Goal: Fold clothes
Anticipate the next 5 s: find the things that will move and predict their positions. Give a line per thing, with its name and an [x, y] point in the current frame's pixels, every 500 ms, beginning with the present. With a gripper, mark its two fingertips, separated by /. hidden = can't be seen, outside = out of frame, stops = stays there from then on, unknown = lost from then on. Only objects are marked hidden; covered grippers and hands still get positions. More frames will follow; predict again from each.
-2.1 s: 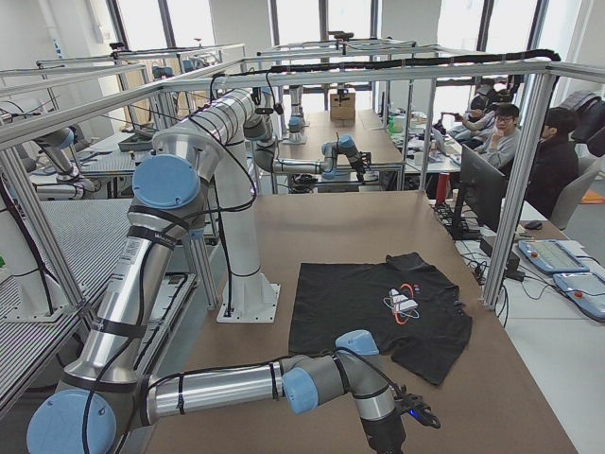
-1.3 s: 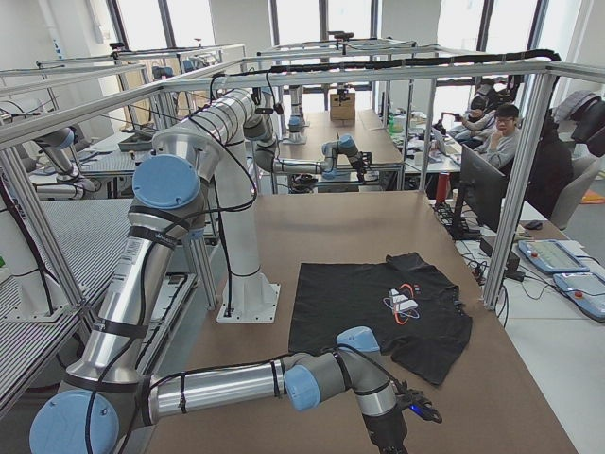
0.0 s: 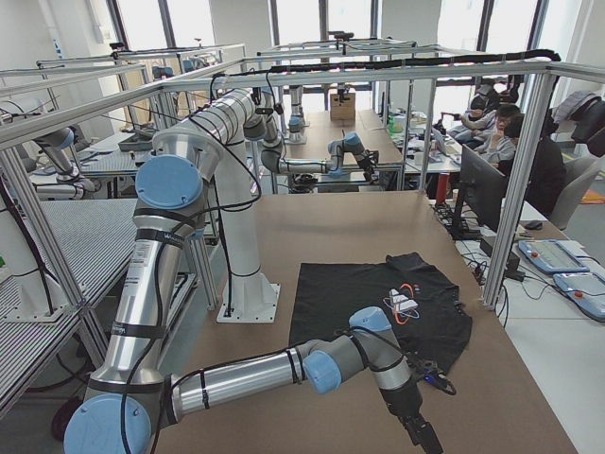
left gripper: [370, 184]/[374, 183] [380, 196]/[385, 196] [390, 208]/[395, 210] [399, 221]/[405, 224] [405, 236]/[410, 239] [411, 251]/[416, 254] [413, 253]/[416, 255] [413, 252]/[415, 253] [415, 250]/[416, 251] stops
right gripper: [431, 452]/[441, 452] [439, 440]/[447, 437] [448, 425]/[454, 422] [454, 413]/[460, 408] [450, 407]/[456, 403] [446, 402]/[452, 398] [442, 400]/[447, 396] [437, 398]/[443, 395] stops

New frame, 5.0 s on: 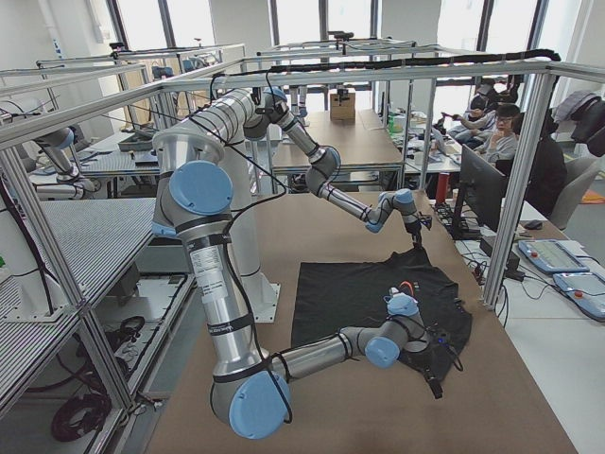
left gripper: [418, 246]/[420, 247] [417, 261]/[419, 261] [416, 276]/[418, 276] [415, 285]/[417, 285] [415, 285]/[417, 285] [415, 286]/[417, 286] [414, 286]/[416, 286] [413, 286]/[415, 286] [412, 286]/[414, 286] [414, 283]/[416, 283] [415, 280]/[417, 280]
right gripper: [436, 398]/[441, 395] [435, 398]/[441, 395] [434, 398]/[440, 395] [434, 396]/[440, 393] [434, 391]/[440, 388] [434, 385]/[442, 382] [436, 381]/[444, 379] [436, 383]/[443, 381] [436, 380]/[441, 378] [434, 359]/[439, 357] [432, 338]/[437, 336]

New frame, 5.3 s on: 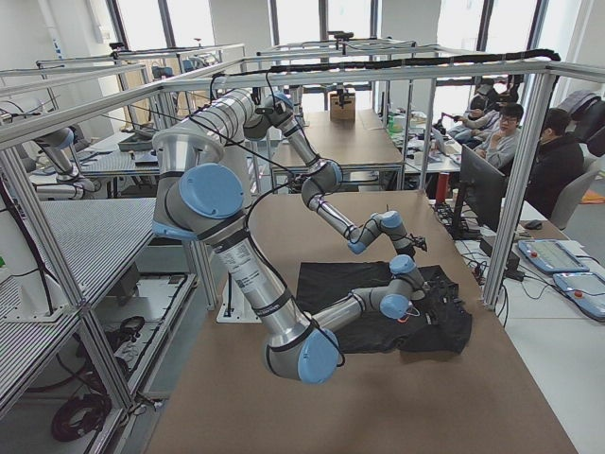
left gripper: [416, 278]/[418, 278] [415, 277]/[418, 277] [412, 274]/[415, 273] [406, 268]/[410, 267] [383, 264]/[386, 263] [350, 262]/[354, 260] [322, 261]/[326, 259] [306, 264]/[309, 262] [304, 264]/[306, 262] stops
right gripper: [431, 323]/[436, 322] [415, 307]/[419, 305] [400, 305]/[406, 303] [386, 314]/[394, 311] [361, 321]/[369, 318] [330, 326]/[338, 324] [306, 334]/[314, 333] [299, 345]/[308, 345] [299, 345]/[308, 345] [299, 345]/[308, 345] [294, 350]/[304, 350]

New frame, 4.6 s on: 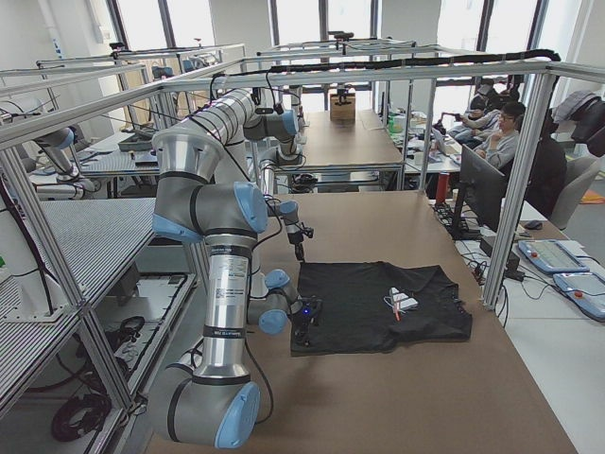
black printed T-shirt: [377, 306] [377, 306] [377, 306] [377, 306] [377, 306] [378, 306] [380, 305] [373, 303] [350, 299] [327, 295] [325, 296]
left gripper: [301, 264]/[303, 263] [301, 264]/[303, 263] [301, 264]/[302, 264] [301, 264]/[302, 264] [301, 264]/[303, 264] [305, 260]/[307, 260] [310, 256]/[312, 256] [311, 247]/[313, 247] [295, 233]/[297, 233] [280, 219]/[282, 219] [284, 219]/[286, 219]
right gripper: [299, 345]/[308, 345] [293, 351]/[303, 352] [287, 356]/[297, 358] [287, 354]/[294, 356] [288, 351]/[293, 352] [292, 341]/[296, 342] [299, 331]/[302, 332] [300, 319]/[304, 319] [279, 305]/[283, 305] [258, 291]/[262, 291] [260, 291]/[264, 291]

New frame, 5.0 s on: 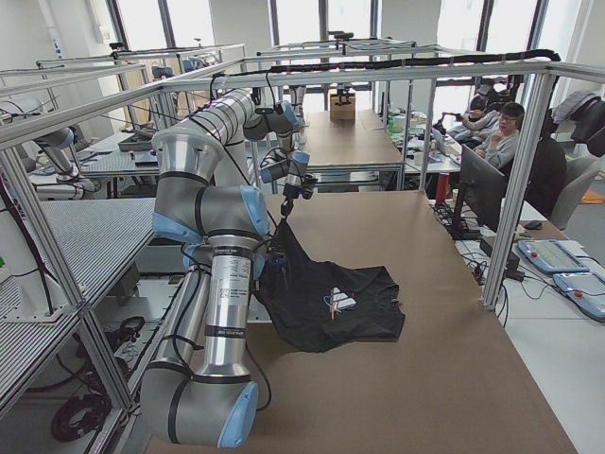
black printed T-shirt: [324, 296] [335, 298] [346, 300] [356, 302] stops
left gripper: [283, 219]/[285, 219] [306, 220]/[308, 220] [329, 221]/[331, 221] [353, 221]/[354, 221] [362, 233]/[364, 233] [370, 246]/[372, 246] [363, 249]/[366, 250] [351, 249]/[356, 251] [338, 256]/[342, 258] [331, 260]/[335, 263] [326, 264]/[330, 265]
right gripper: [259, 291]/[263, 291] [286, 294]/[289, 294] [312, 297]/[316, 297] [339, 301]/[343, 300] [355, 314]/[359, 313] [370, 329]/[375, 328] [372, 334]/[378, 333] [371, 336]/[378, 336] [368, 336]/[376, 336] stops

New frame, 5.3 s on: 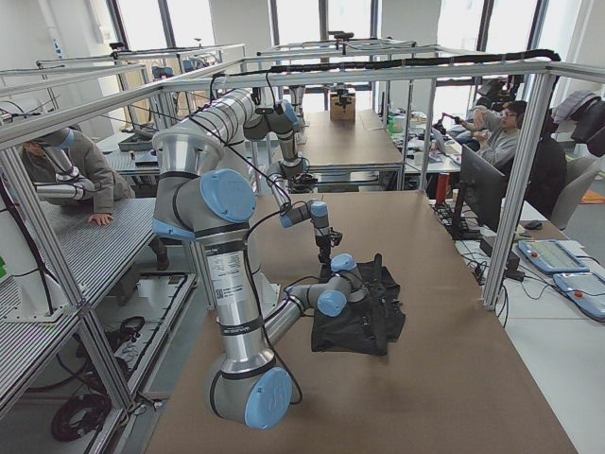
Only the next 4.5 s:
black printed T-shirt: [356, 305] [358, 304] [364, 301] [383, 297] [397, 294] stops
left gripper: [323, 266]/[327, 267] [332, 260]/[335, 260] [351, 256]/[353, 256] [388, 257]/[390, 257] [419, 257]/[421, 257] [425, 256]/[428, 258] [430, 255]/[435, 258] [426, 256]/[431, 259] [422, 256]/[427, 260] [420, 256]/[424, 260]
right gripper: [367, 340]/[374, 340] [367, 340]/[374, 340] [367, 340]/[375, 340] [367, 340]/[375, 340] [368, 340]/[375, 340] [367, 338]/[374, 339] [365, 336]/[373, 337] [355, 332]/[363, 333] [345, 328]/[354, 329] [342, 327]/[350, 329]

